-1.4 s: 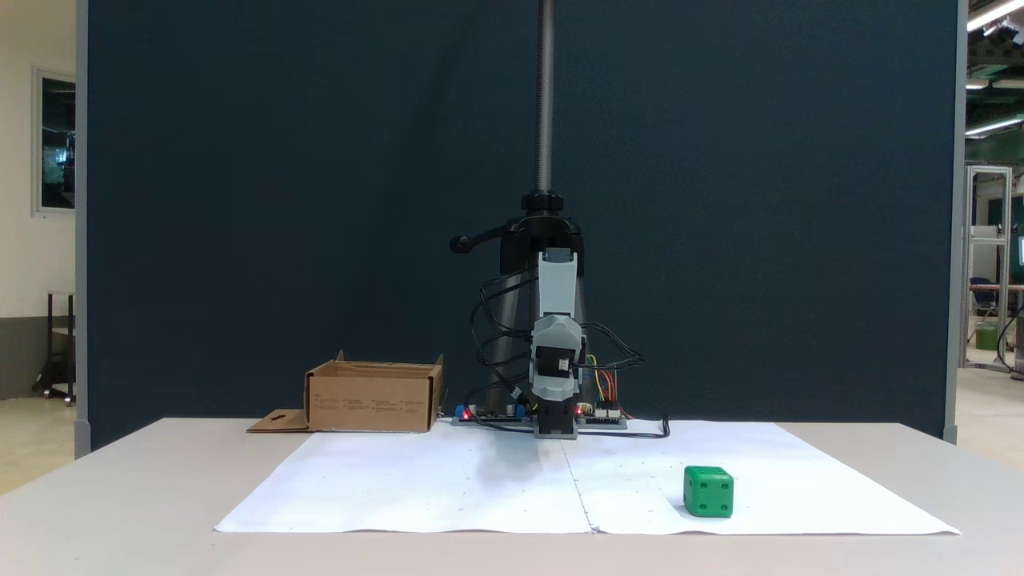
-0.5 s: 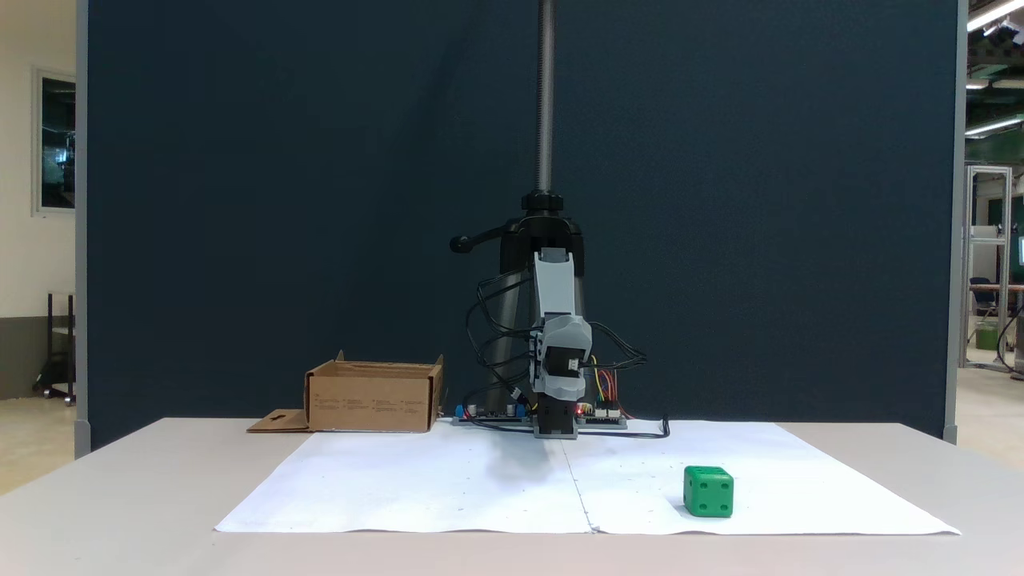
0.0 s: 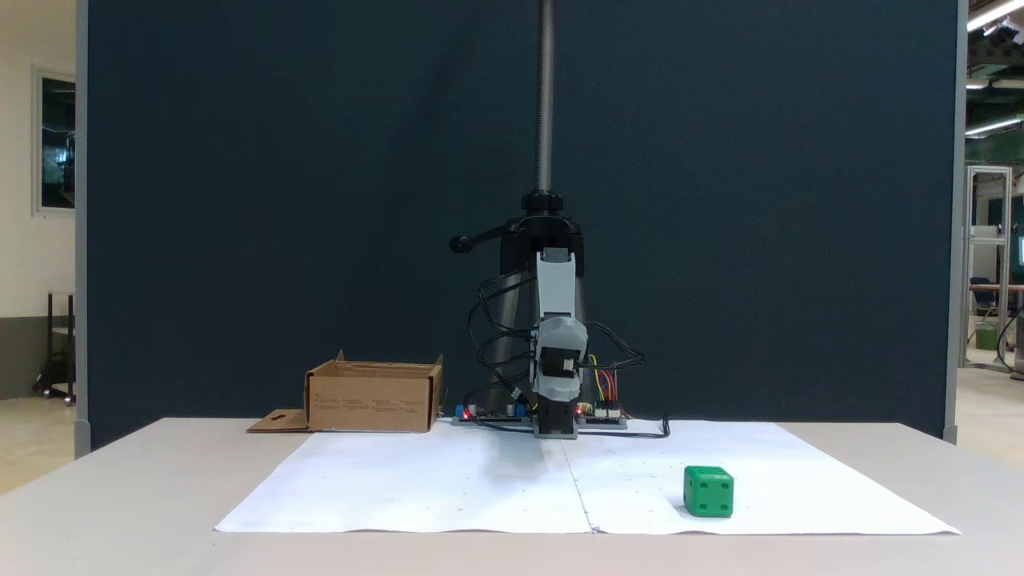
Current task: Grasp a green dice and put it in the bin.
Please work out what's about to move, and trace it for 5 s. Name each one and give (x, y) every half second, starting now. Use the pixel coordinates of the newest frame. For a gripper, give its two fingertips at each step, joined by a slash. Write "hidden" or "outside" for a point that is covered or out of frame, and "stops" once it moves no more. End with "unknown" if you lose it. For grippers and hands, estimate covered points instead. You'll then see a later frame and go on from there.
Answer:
gripper: (568, 306)/(566, 357) (582, 314)/(579, 365) (603, 315)/(594, 357) (630, 376)/(620, 386) (660, 388)/(650, 392) (674, 436)/(664, 434) (722, 458)/(706, 453) (748, 469)/(730, 465) (750, 494)/(731, 486) (750, 512)/(732, 502) (751, 523)/(732, 512)

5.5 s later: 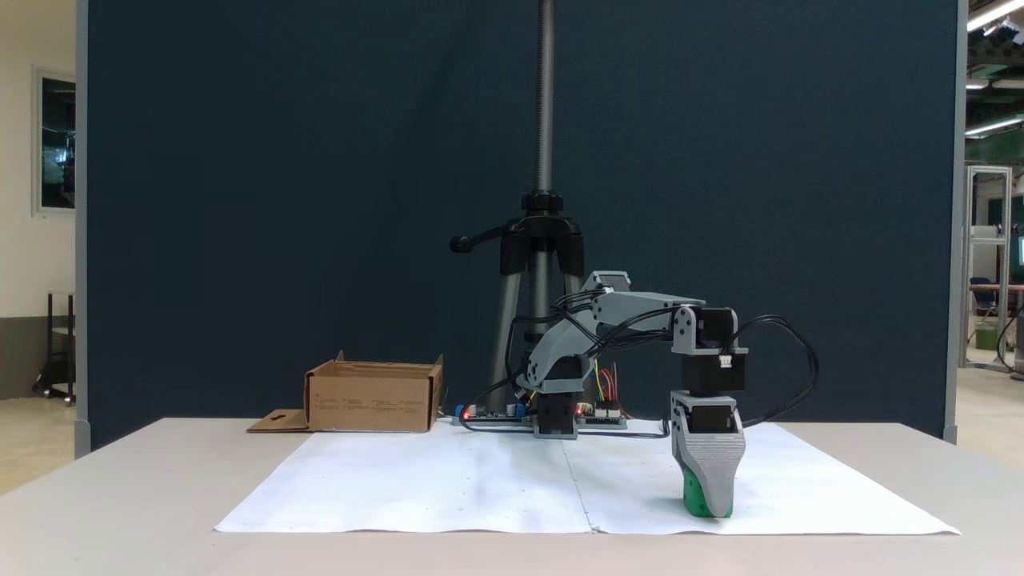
green dice: (709, 491) (706, 488) (666, 451) (507, 353) (429, 321) (406, 332) (382, 344) hidden hidden hidden hidden
gripper: (746, 524)/(729, 513) (739, 524)/(729, 517) (693, 490)/(691, 488) (473, 324)/(494, 338) (355, 320)/(378, 332) (339, 308)/(359, 320) (346, 338)/(366, 347) (337, 354)/(374, 367) (293, 258)/(317, 294) (401, 226)/(412, 279) (576, 323)/(571, 370)

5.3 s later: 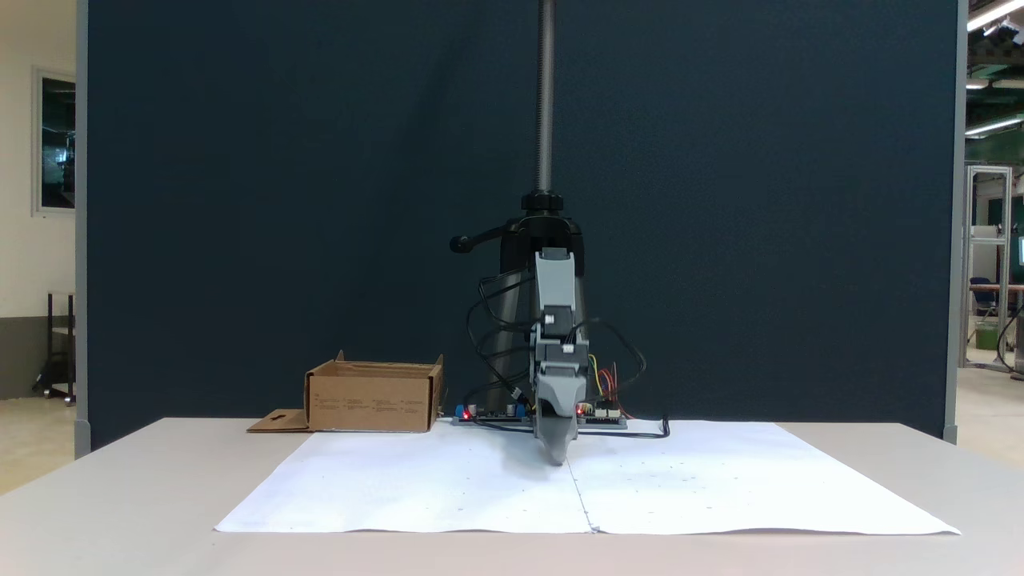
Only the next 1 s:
gripper: (572, 394)/(567, 433) (569, 357)/(565, 405) (564, 312)/(560, 365)

